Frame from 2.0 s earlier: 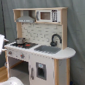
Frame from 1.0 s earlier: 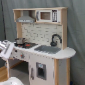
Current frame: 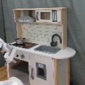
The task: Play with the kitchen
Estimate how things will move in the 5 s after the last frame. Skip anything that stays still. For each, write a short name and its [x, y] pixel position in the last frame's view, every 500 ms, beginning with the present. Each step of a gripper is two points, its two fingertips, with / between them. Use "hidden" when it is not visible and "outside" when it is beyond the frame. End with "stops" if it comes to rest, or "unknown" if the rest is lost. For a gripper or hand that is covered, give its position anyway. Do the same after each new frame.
white robot gripper: [18, 56]/[16, 62] [18, 57]/[17, 63] [18, 59]/[18, 65] [19, 60]/[19, 66] [18, 62]/[18, 68] [18, 64]/[18, 70] [18, 64]/[19, 70] [19, 65]/[20, 71] [19, 65]/[20, 71] [20, 65]/[21, 71] [20, 66]/[21, 72]

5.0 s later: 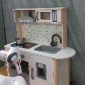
white toy oven door: [8, 73] [8, 73] [8, 73] [8, 73] [6, 73] [4, 73] [2, 72] stops
white robot gripper: [20, 66]/[21, 72] [17, 67]/[17, 73] [13, 67]/[13, 73] [9, 69]/[8, 75] [5, 69]/[3, 75] [2, 68]/[1, 75] outside outside [2, 63]/[0, 70] [2, 62]/[1, 68] [2, 60]/[1, 66]

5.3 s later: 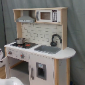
white robot gripper: [3, 59]/[1, 65] [3, 57]/[1, 64] [4, 55]/[2, 63] [4, 54]/[2, 61] [3, 52]/[1, 60] [1, 50]/[0, 58] outside outside outside outside outside

